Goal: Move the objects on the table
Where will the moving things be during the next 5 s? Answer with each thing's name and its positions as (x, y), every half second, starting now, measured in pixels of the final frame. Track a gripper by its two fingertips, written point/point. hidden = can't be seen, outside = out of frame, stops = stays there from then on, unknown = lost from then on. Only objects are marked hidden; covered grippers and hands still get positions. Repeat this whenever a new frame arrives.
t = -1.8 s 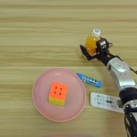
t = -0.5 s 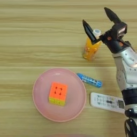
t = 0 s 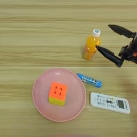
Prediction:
blue glue stick: (89, 80) (89, 80) (89, 80) (89, 80) (89, 78) (88, 70) (84, 62) (78, 66) (71, 77) (67, 83) (65, 85)
black robot gripper: (96, 46)/(108, 25) (96, 86)/(99, 65) (90, 89)/(92, 73) (88, 86)/(89, 76) (88, 83)/(89, 76) (87, 75)/(89, 68) (83, 67)/(85, 60) (77, 71)/(79, 64) (71, 83)/(73, 75) (68, 87)/(70, 77) (67, 86)/(69, 72)

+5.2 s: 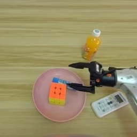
orange and yellow puzzle cube: (58, 94) (58, 94) (58, 94) (56, 95) (55, 97) (65, 85) (76, 73) (86, 62) (92, 67) (92, 69) (93, 68)
black robot gripper: (66, 84)/(68, 66) (75, 94)/(74, 64) (65, 106)/(64, 77) (62, 106)/(62, 82) (58, 106)/(60, 87) (67, 94)/(70, 77) (76, 82)/(81, 67) (86, 70)/(92, 57) (91, 74)/(97, 62) (91, 78)/(97, 63) (95, 71)/(103, 54)

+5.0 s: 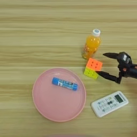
white remote control: (110, 104) (110, 104) (110, 104) (110, 104) (110, 104) (110, 105) (107, 102) (109, 82) (112, 58) (117, 57) (119, 64)
black robot gripper: (95, 71)/(103, 54) (102, 68)/(109, 49) (108, 89)/(106, 66) (114, 111)/(104, 83) (114, 112)/(104, 90) (113, 114)/(105, 97) (109, 110)/(102, 94) (109, 90)/(107, 75) (110, 66)/(112, 52) (114, 64)/(118, 51) (115, 70)/(119, 59)

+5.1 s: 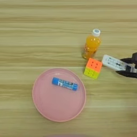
orange juice bottle: (92, 45) (92, 45) (92, 45) (92, 45) (92, 45) (91, 45) (90, 46) (89, 46) (86, 44) (81, 43) (77, 48)
white remote control: (119, 65) (117, 69) (116, 71) stops
black robot gripper: (116, 72)/(119, 60) (114, 75)/(117, 64) (113, 77)/(116, 64) (110, 72)/(115, 56) (101, 57)/(109, 41) (89, 48)/(99, 34) (84, 46)/(93, 34) (79, 45)/(88, 35) (76, 44)/(85, 34) (69, 45)/(77, 33) (65, 54)/(69, 37)

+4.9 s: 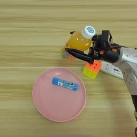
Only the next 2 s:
orange juice bottle: (78, 44) (75, 64) (70, 82) (68, 92) (65, 93)
black robot gripper: (65, 49)/(70, 33) (64, 73)/(65, 53) (61, 93)/(59, 72) (59, 103)/(56, 82) (57, 104)/(54, 84)

